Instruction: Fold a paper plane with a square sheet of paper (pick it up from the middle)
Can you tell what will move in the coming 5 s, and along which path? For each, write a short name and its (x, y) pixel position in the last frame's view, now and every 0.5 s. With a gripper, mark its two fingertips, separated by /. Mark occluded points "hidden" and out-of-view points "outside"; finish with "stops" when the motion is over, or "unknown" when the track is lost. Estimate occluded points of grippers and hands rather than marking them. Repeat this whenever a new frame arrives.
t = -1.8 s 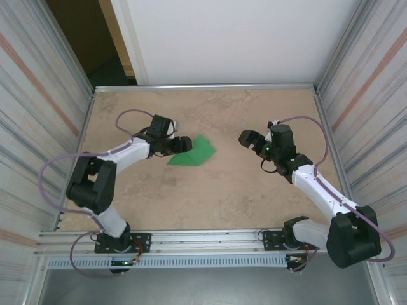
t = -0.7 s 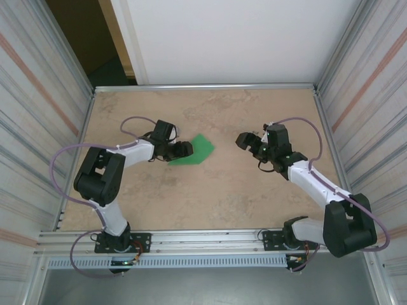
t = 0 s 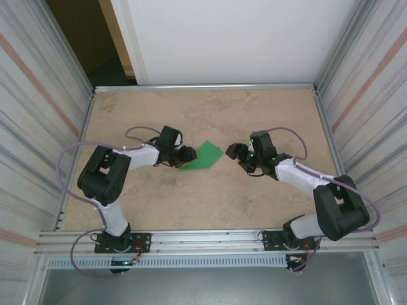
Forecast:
green folded paper: (203, 158) (213, 165) (213, 165) (213, 164) (213, 163) (216, 161) (222, 159) (226, 158) (226, 159) (226, 159) (223, 161)
robot's left gripper: (189, 162)/(196, 159) (200, 172)/(205, 168) (200, 171)/(205, 167) (200, 172)/(205, 167) (200, 172)/(205, 167) (198, 171)/(205, 165) (200, 161)/(210, 161) (213, 166)/(221, 176) (216, 168)/(220, 176) (216, 167)/(219, 172) (216, 169)/(217, 171)
robot's right gripper: (227, 153)/(237, 161) (216, 168)/(223, 175) (216, 170)/(221, 176) (219, 166)/(222, 170) (215, 167)/(218, 171) (217, 168)/(217, 168) (228, 165)/(228, 165) (230, 164)/(230, 164) (227, 162)/(228, 162) (226, 163)/(227, 164) (228, 156)/(235, 167)

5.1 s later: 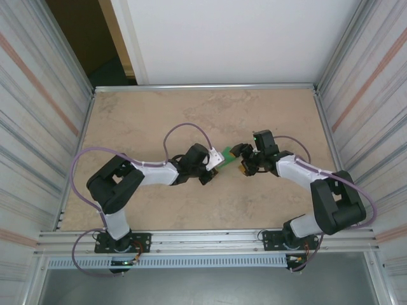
robot's right gripper: (231, 154)/(239, 166) (237, 156)/(247, 167) (233, 161)/(244, 169) (225, 161)/(236, 167) stops

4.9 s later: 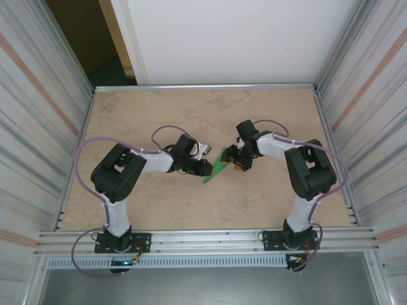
robot's right gripper: (223, 163)/(234, 168) (223, 164)/(234, 168) (224, 165)/(234, 169) (223, 163)/(234, 167) (218, 160)/(223, 161) (215, 163)/(217, 163) stops

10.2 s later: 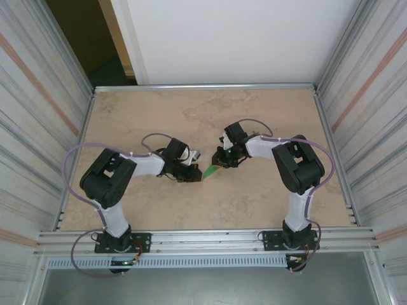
robot's left gripper: (202, 180)/(203, 180) (200, 175)/(200, 175) (207, 176)/(207, 176) (206, 177)/(206, 177) (206, 177)/(206, 177) (206, 177)/(206, 177) (206, 178)/(206, 177) (206, 177)/(206, 177) (211, 170)/(211, 170) (209, 173)/(209, 173) (209, 173)/(209, 173)
robot's right gripper: (213, 164)/(215, 165) (210, 167)/(212, 167) (209, 167)/(211, 168) (216, 162)/(218, 162) (219, 162)/(220, 163) (217, 158)/(219, 159) (211, 168)/(213, 168) (217, 166)/(218, 166) (216, 166)/(217, 166) (219, 164)/(220, 164) (238, 151)/(238, 152)

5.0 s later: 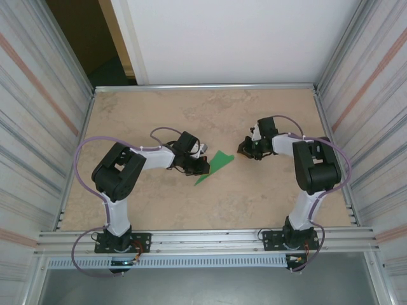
robot's left gripper: (209, 173)/(209, 173) (209, 173)/(210, 173) (211, 171)/(212, 171) (211, 172)/(211, 172) (205, 180)/(205, 180) (189, 179)/(192, 178) (158, 156)/(175, 152) (152, 158)/(171, 154) (153, 158)/(171, 154) (153, 158)/(171, 154) (150, 161)/(167, 154)
robot's right gripper: (238, 151)/(238, 152) (216, 163)/(217, 163) (215, 165)/(215, 165) (215, 164)/(215, 164) (215, 164)/(215, 164) (214, 162)/(217, 163) (213, 155)/(226, 158) (209, 158)/(221, 164) (214, 163)/(223, 168) (220, 167)/(223, 169) (221, 160)/(221, 160)

